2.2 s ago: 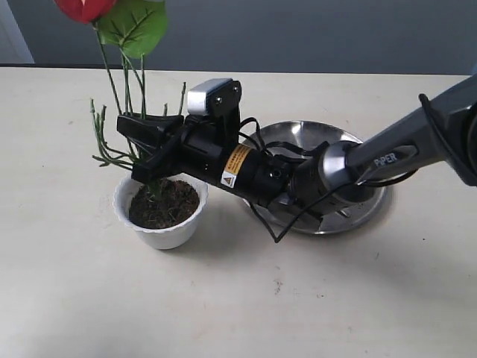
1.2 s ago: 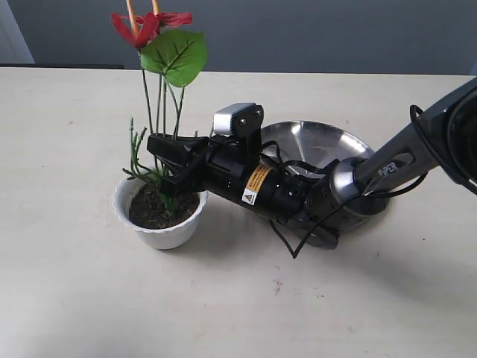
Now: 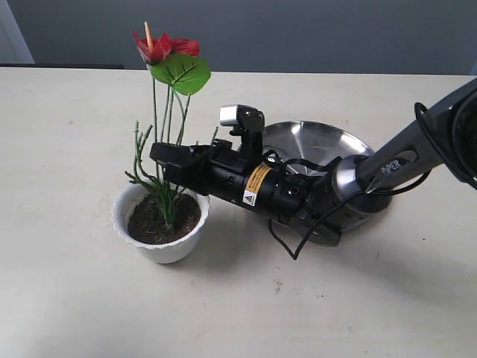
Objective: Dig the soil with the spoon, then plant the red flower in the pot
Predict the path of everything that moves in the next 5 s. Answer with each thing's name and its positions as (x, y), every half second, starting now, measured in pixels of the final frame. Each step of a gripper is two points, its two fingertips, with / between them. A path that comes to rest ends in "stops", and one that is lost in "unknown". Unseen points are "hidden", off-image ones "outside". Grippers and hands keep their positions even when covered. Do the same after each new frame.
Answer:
red flower with green leaf and stems: (168, 122) (144, 112) (123, 107) (116, 107) (120, 106) (125, 105) (130, 105) (132, 104) (134, 104) (137, 103) (145, 104)
white pot with soil: (160, 220) (160, 220) (160, 220) (171, 215) (180, 208) stops
robot's right gripper: (153, 154)/(155, 154) (146, 154)/(147, 153) (139, 165)/(140, 164) (139, 169)/(140, 167) (147, 164)/(148, 162) (149, 160)/(150, 159) (150, 158)/(151, 157) (150, 158)/(151, 157) (150, 158)/(151, 157) (152, 157)/(153, 156) (158, 158)/(158, 156)

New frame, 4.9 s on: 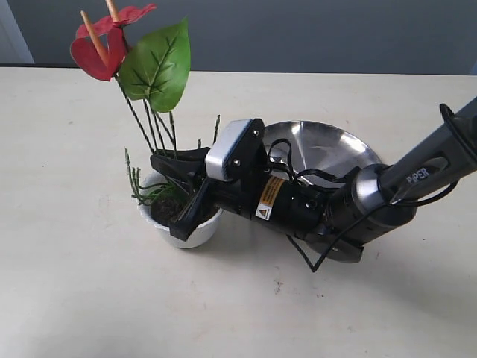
red flower with green leaf and stems: (145, 104) (144, 104) (143, 104) (133, 111) (123, 118) (129, 121) stops
robot's right gripper: (158, 158)/(159, 157) (157, 158)/(158, 157) (157, 159)/(158, 158) (156, 161)/(161, 156) (153, 177)/(171, 156) (161, 184)/(178, 160) (184, 181)/(203, 156) (259, 191)/(281, 164) (334, 187)/(349, 151) (397, 198)/(405, 150) (476, 187)/outside

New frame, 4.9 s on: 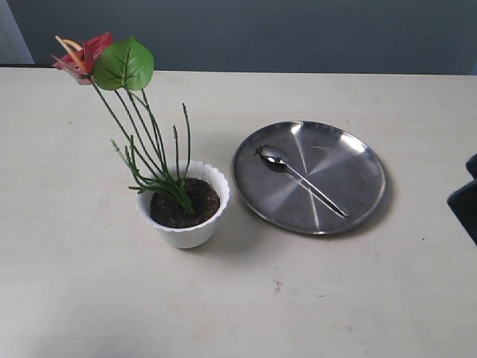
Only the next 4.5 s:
robot's right gripper: (470, 186)/outside outside outside outside outside outside stops

